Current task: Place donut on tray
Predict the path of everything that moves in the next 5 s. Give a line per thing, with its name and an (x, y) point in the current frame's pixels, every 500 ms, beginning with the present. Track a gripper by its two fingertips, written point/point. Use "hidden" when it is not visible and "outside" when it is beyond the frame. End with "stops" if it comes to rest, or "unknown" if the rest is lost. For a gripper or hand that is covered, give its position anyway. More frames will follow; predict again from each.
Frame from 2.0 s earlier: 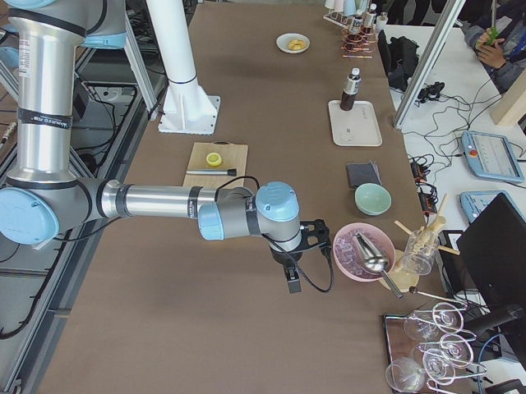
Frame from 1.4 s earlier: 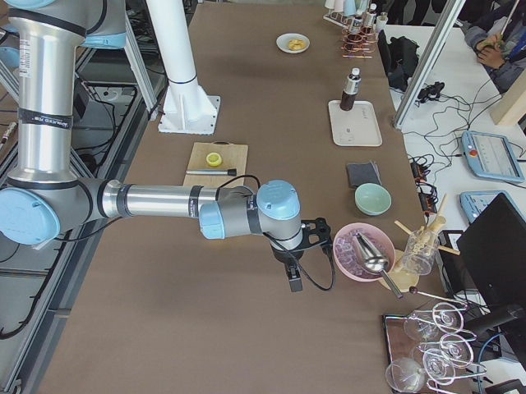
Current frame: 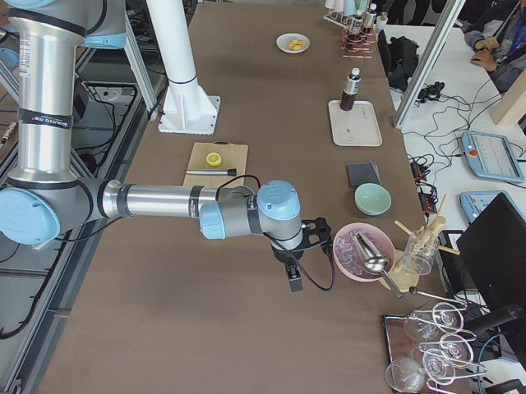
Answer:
small white plate: (293, 43) (293, 43) (293, 43) (293, 43) (293, 43) (293, 43) (293, 43) (295, 44) (296, 45) (299, 51) (301, 57)
golden donut: (296, 44) (296, 44) (296, 44) (296, 44) (296, 44) (296, 44) (297, 45) (298, 45) (299, 47) (303, 54) (306, 60)
robot's left gripper: outside outside outside outside/(279, 2) (289, 9)/(286, 17) (297, 24)/(296, 31) (296, 34)/(295, 41) (294, 37)/(294, 41) (296, 40)/(295, 41) (301, 37)/(301, 37) (298, 49)/(298, 49)
robot's right gripper: (291, 257)/(297, 286) (290, 257)/(296, 286) (290, 255)/(296, 284) (291, 248)/(297, 277) (286, 243)/(291, 271) (280, 241)/(284, 270) (279, 240)/(284, 269) (279, 236)/(284, 265) (277, 233)/(282, 262) (295, 217)/(295, 244) (313, 179)/(310, 202)

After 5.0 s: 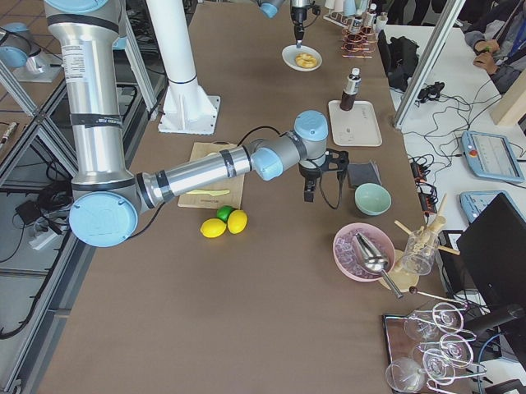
small white plate: (302, 57) (297, 79) (294, 87) (291, 95) (289, 103) (288, 102) (288, 101) (293, 104) (310, 110) (334, 116) (357, 122)
golden donut: (306, 61) (303, 82) (300, 90) (296, 97) (293, 104) (292, 103) (292, 102) (297, 106) (314, 112) (337, 118) (360, 124)
robot's left gripper: (297, 51)/(297, 51) (291, 69)/(291, 69) (281, 83)/(281, 83) (276, 89)/(276, 90) (275, 89)/(275, 89) (275, 87)/(275, 87) (275, 86)/(275, 86) (273, 81)/(278, 85) (272, 73)/(279, 78) stops
robot's right gripper: (313, 177)/(310, 200) (305, 144)/(300, 163) (293, 124)/(287, 142) (284, 110)/(277, 127) (280, 108)/(274, 122) (278, 111)/(274, 119) (275, 111)/(274, 113) (277, 114)/(276, 114) (298, 121)/(297, 122) (324, 127)/(323, 128) (341, 128)/(340, 129)

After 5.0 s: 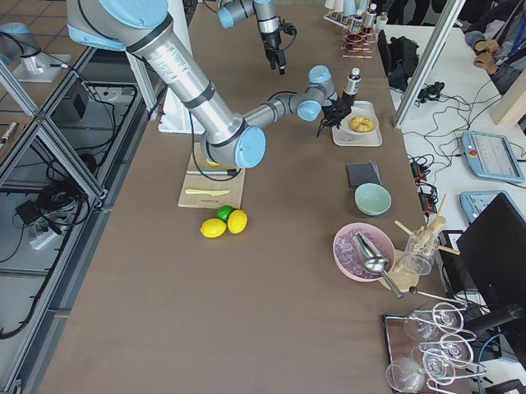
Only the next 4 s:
robot's left gripper: (274, 71)/(282, 76) (275, 71)/(283, 76) (275, 71)/(283, 76) (292, 59)/(299, 64) (301, 41)/(303, 49) (304, 13)/(301, 21) outside/(292, 4) outside outside
robot's right gripper: (341, 129)/(340, 129) (343, 128)/(343, 128) (345, 120)/(338, 126) (355, 102)/(342, 117) (357, 133)/(352, 153) (348, 190)/(354, 215) (338, 226)/(348, 254) (327, 238)/(337, 267) (321, 237)/(331, 265)

